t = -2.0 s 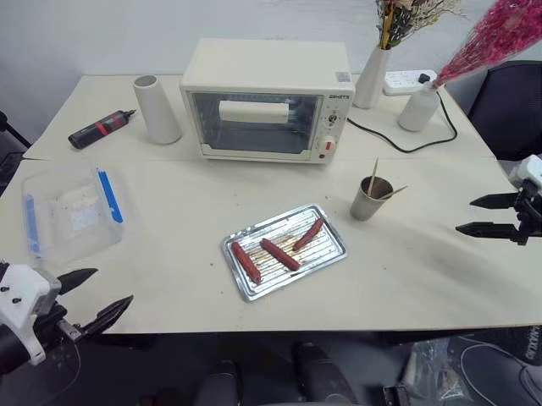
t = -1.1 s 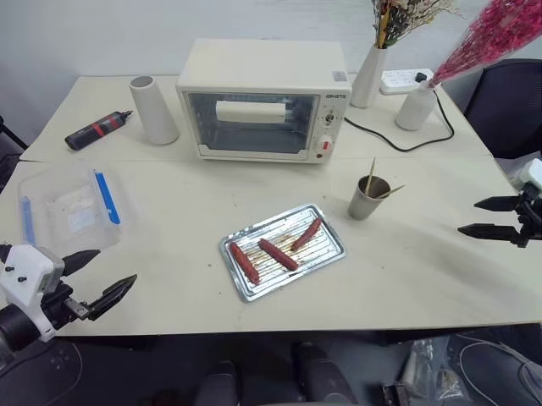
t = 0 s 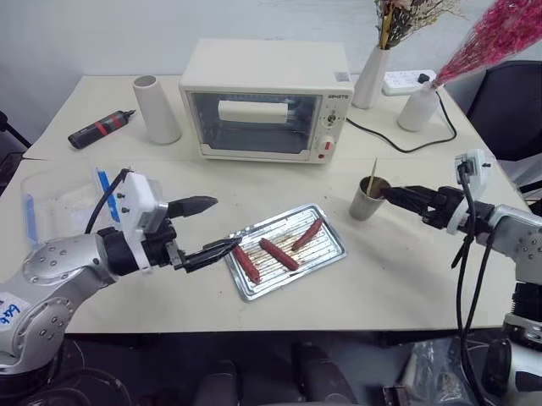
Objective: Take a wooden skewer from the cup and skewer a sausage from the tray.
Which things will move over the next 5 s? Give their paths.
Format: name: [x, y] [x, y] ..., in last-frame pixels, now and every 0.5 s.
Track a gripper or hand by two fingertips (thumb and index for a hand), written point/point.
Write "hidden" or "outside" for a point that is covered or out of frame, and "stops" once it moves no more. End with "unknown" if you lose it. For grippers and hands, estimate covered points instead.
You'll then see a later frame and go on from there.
wooden skewer: [382, 198] [380, 198] [377, 199] [377, 193] [379, 176] [377, 160] [343, 159] [310, 159] [300, 153] stops
second wooden skewer: [370, 187] [371, 192] [373, 199] [378, 207] [360, 195] [351, 178] [355, 181] [360, 185] stops
metal cup: [369, 199] [368, 203] [365, 209] [367, 209] [358, 197] [350, 189] [352, 188] [354, 186] stops
left gripper: [218, 200]/[242, 238] [224, 196]/[246, 233] [226, 192]/[250, 229] [227, 187]/[252, 225] [228, 182]/[253, 219] [232, 173]/[258, 210] [251, 164]/[277, 206] [270, 155]/[295, 201] [281, 150]/[301, 184] [287, 152]/[297, 170] [292, 154]/[294, 158]
right gripper: [381, 189]/[384, 197] [381, 185]/[384, 191] [385, 181]/[388, 187] [389, 172]/[392, 177] [397, 149]/[400, 154] [397, 126]/[400, 132] [365, 120]/[368, 125] [332, 113]/[336, 119] [322, 107]/[325, 113] stops

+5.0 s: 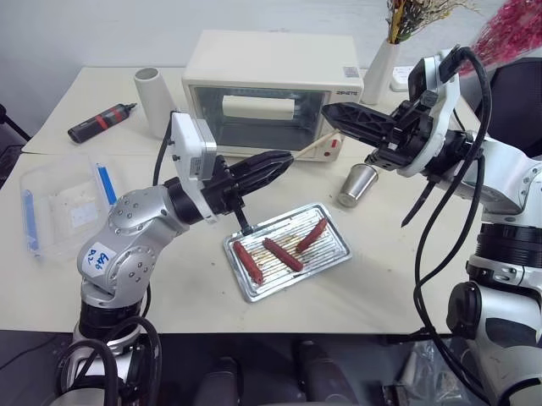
wooden skewer: [299, 154] [298, 151] [245, 164] [185, 200] [182, 203] [184, 199] [188, 194] [187, 195] [186, 195] [188, 192] [189, 189]
left gripper: [292, 154]/[294, 158] [288, 153]/[290, 157] [235, 167]/[237, 171] [177, 201]/[180, 206] [174, 202]/[177, 207] [174, 200]/[176, 205] [178, 196]/[181, 201] [177, 197]/[179, 201] [176, 197]/[178, 201] [178, 194]/[180, 198] [179, 190]/[181, 195]
right gripper: [321, 108]/[324, 114] [324, 102]/[320, 114] [336, 130]/[338, 134] [304, 212]/[300, 235] [281, 236]/[278, 260] [278, 236]/[276, 258] [268, 246]/[266, 267] [256, 263]/[255, 275] [258, 255]/[252, 278] [271, 249]/[264, 269] [279, 247]/[271, 264]
human hand: outside outside outside outside outside [456, 398]/[462, 389] [438, 356]/[437, 344] [437, 359]/[434, 348] outside outside outside

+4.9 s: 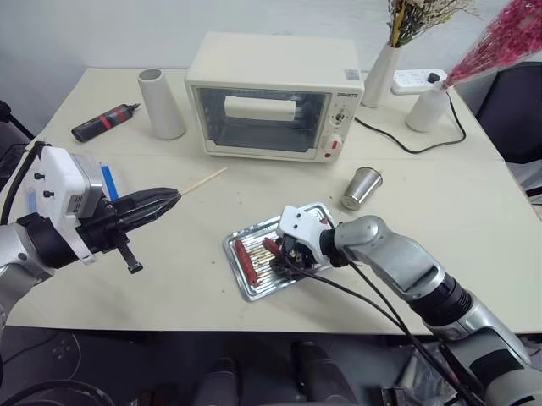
wooden skewer: [189, 189] [189, 186] [204, 229] [211, 239] [218, 249] [228, 247] [224, 243] [225, 241] [226, 241] [225, 240] [226, 236]
red sausage: [282, 256] [281, 259] [306, 242] [304, 241] [303, 239] [300, 239] [300, 239] [300, 239] [299, 239] [303, 235] [298, 236]
red pouch: hidden hidden hidden hidden hidden [473, 340] [454, 374] [446, 383] [449, 380] [444, 371] [445, 371]
left gripper: [179, 191]/[181, 195] [179, 187]/[181, 191] [198, 227]/[200, 232] [204, 236]/[205, 241] [210, 246]/[211, 251] [219, 244]/[219, 249] [216, 240]/[216, 245] [216, 238]/[216, 243] [218, 238]/[218, 243] [216, 237]/[217, 242] [218, 233]/[219, 239]
right gripper: [279, 246]/[270, 264] [278, 252]/[274, 263] [300, 235]/[300, 248] [298, 234]/[298, 247] [296, 233]/[296, 246] [293, 233]/[293, 246] [293, 233]/[293, 247] [293, 233]/[292, 246] [292, 232]/[291, 246] [296, 229]/[295, 243] [290, 230]/[290, 243]
human hand: outside outside [486, 360]/[485, 346] [488, 366]/[487, 352] [489, 372]/[488, 359] outside [461, 396]/[441, 384] [456, 392]/[441, 382] outside [445, 377]/[453, 365] [452, 391]/[462, 384]

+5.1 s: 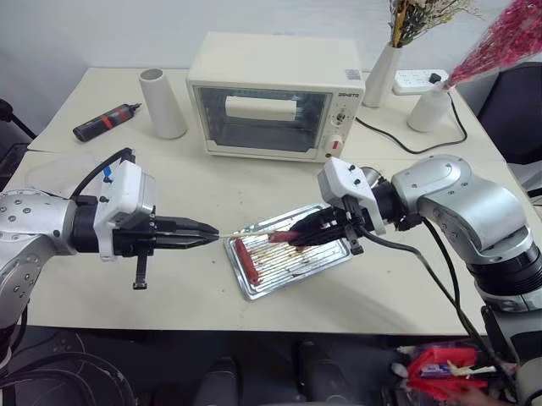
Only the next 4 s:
wooden skewer: [227, 235] [223, 236] [224, 237] [234, 234] [246, 228] [249, 228] [181, 205] [122, 212] [64, 220]
red sausage: [296, 236] [296, 235] [299, 233] [290, 232] [290, 228] [292, 227] [213, 178] [145, 188] [77, 199]
left gripper: [218, 232]/[219, 238] [213, 233]/[214, 239] [214, 233]/[215, 239] [224, 230]/[224, 236] [235, 223]/[236, 229] [240, 224]/[240, 229] [174, 209]/[177, 213] [119, 212]/[122, 216] [64, 216]/[67, 218]
right gripper: [289, 230]/[288, 244] [290, 229]/[288, 243] [292, 226]/[290, 240] [282, 225]/[281, 240] [283, 221]/[282, 236] [263, 223]/[268, 257] [289, 151]/[287, 178] [287, 140]/[281, 170] [285, 129]/[275, 163]
human hand: [453, 395]/[464, 388] [451, 395]/[462, 388] outside outside outside outside outside outside [450, 378]/[440, 397]

